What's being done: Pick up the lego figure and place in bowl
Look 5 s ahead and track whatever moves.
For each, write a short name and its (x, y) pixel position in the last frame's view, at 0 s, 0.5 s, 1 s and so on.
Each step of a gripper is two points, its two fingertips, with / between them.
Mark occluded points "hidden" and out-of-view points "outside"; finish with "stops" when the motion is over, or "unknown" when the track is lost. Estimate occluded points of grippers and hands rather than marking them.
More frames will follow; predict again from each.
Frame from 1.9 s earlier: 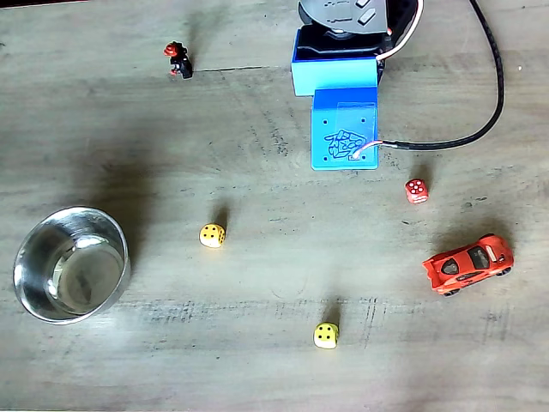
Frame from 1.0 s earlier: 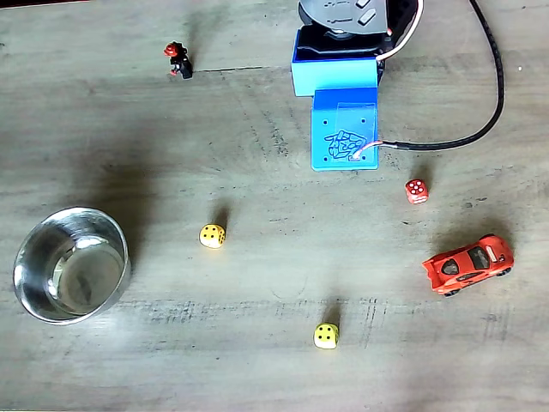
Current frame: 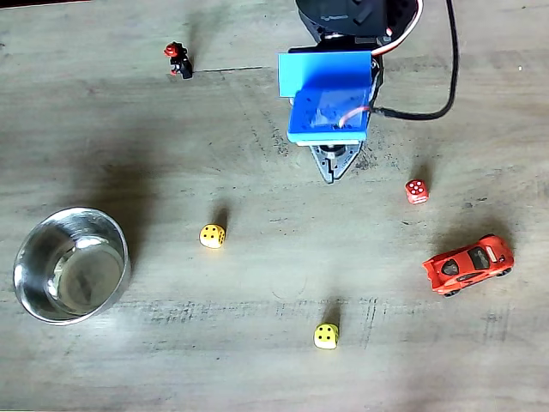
robot gripper: (328, 183)/(333, 182) (260, 166)/(265, 167) (192, 150)/(197, 153) (114, 124)/(119, 129) (66, 74)/(70, 78) (61, 41)/(64, 46) (82, 43)/(86, 47) (127, 34)/(132, 36) (171, 27)/(177, 27) (176, 31)/(182, 32) (176, 35)/(183, 36)

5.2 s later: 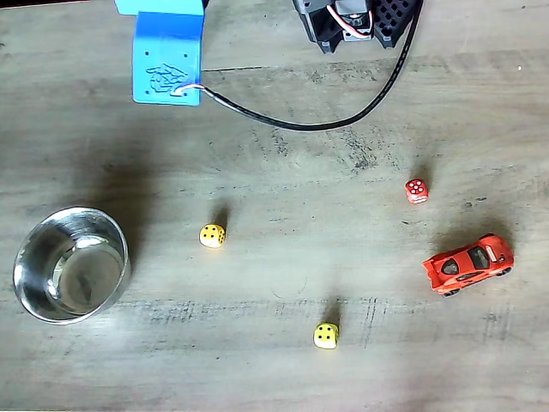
robot gripper: (177, 35)/(184, 36) (170, 36)/(179, 37) (161, 37)/(173, 39) (153, 38)/(166, 40) (153, 40)/(173, 43) (154, 43)/(180, 47) (153, 44)/(183, 48) (153, 46)/(184, 50) (152, 50)/(184, 54) (154, 53)/(186, 57) (159, 57)/(192, 60)

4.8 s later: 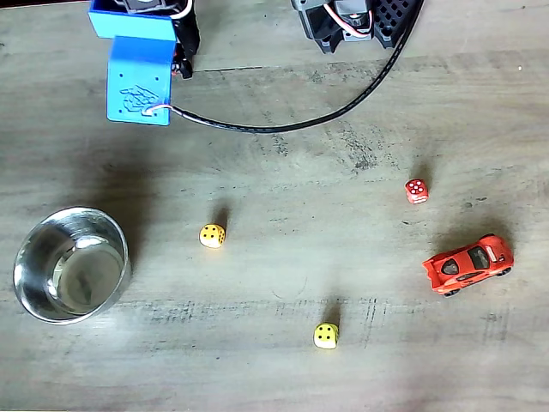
robot gripper: (158, 56)/(190, 59) (161, 58)/(194, 61) (165, 61)/(197, 63) (166, 62)/(199, 63) (168, 62)/(199, 63) (172, 62)/(199, 63) (160, 67)/(183, 67) (143, 72)/(164, 73) (126, 77)/(144, 79) (109, 116)/(127, 120) (92, 164)/(110, 170)

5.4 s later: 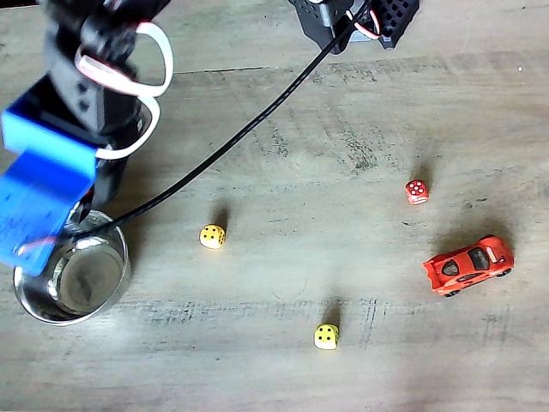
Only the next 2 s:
black and red lego figure: (82, 204) (75, 226) (71, 252) (78, 288) (78, 288)
robot gripper: (79, 202)/(97, 209) (72, 223)/(90, 232) (65, 239)/(85, 250) (55, 232)/(84, 249) (47, 225)/(74, 241)

